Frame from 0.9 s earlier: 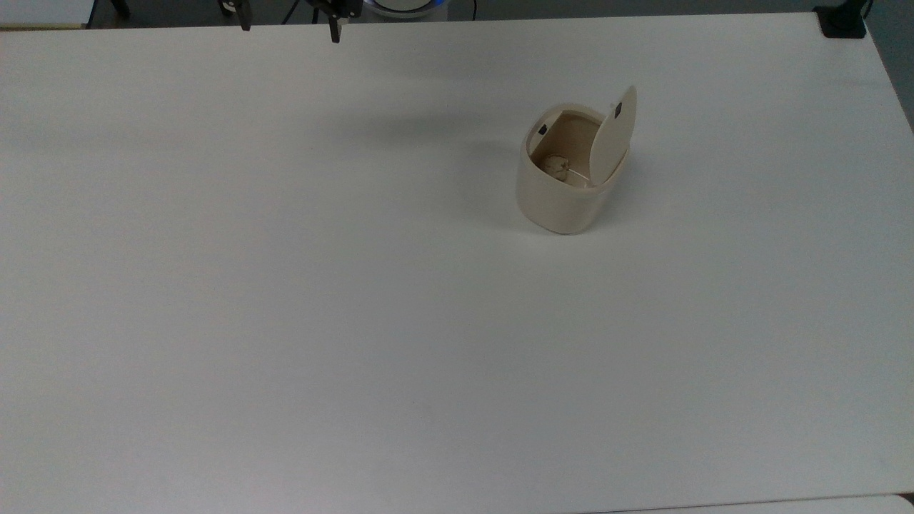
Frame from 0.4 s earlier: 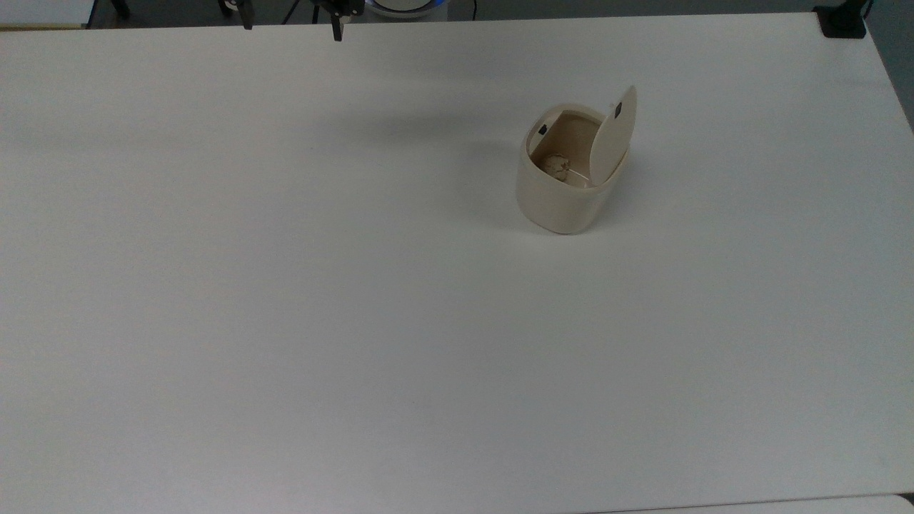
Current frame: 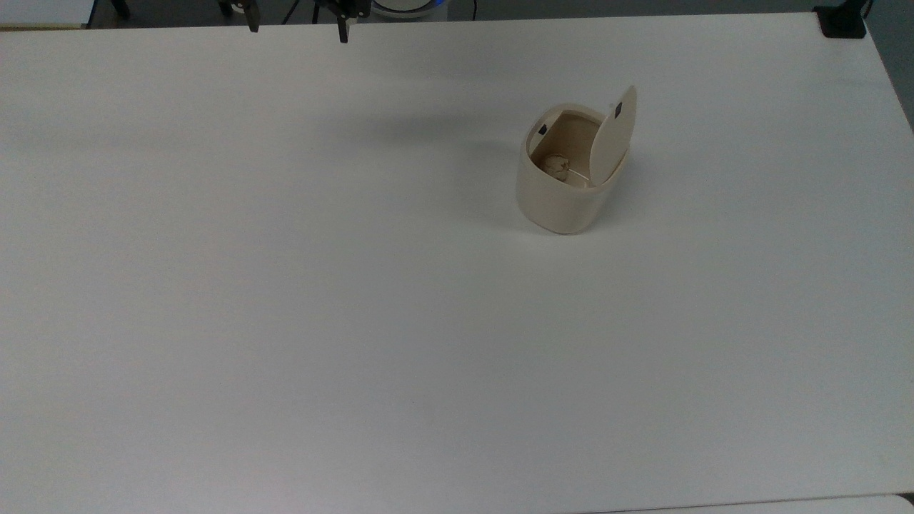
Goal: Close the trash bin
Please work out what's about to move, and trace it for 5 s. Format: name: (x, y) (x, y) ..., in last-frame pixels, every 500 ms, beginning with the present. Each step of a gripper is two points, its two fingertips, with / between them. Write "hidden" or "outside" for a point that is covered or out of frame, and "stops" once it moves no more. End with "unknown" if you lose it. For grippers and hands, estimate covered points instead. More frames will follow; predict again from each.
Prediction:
beige trash bin lid: (613, 138) (613, 138) (613, 138) (613, 138) (613, 138) (613, 138) (609, 139) (590, 142) (577, 147) stops
gripper: (258, 23)/(340, 34) (293, 56)/(358, 54) (427, 65)/(432, 62) (542, 82)/(542, 81) (604, 86)/(604, 86) (642, 133)/(642, 133) (623, 129)/(623, 129) (565, 129)/(565, 129) (555, 143)/(555, 142) (555, 144)/(555, 143) (509, 100)/(511, 99)

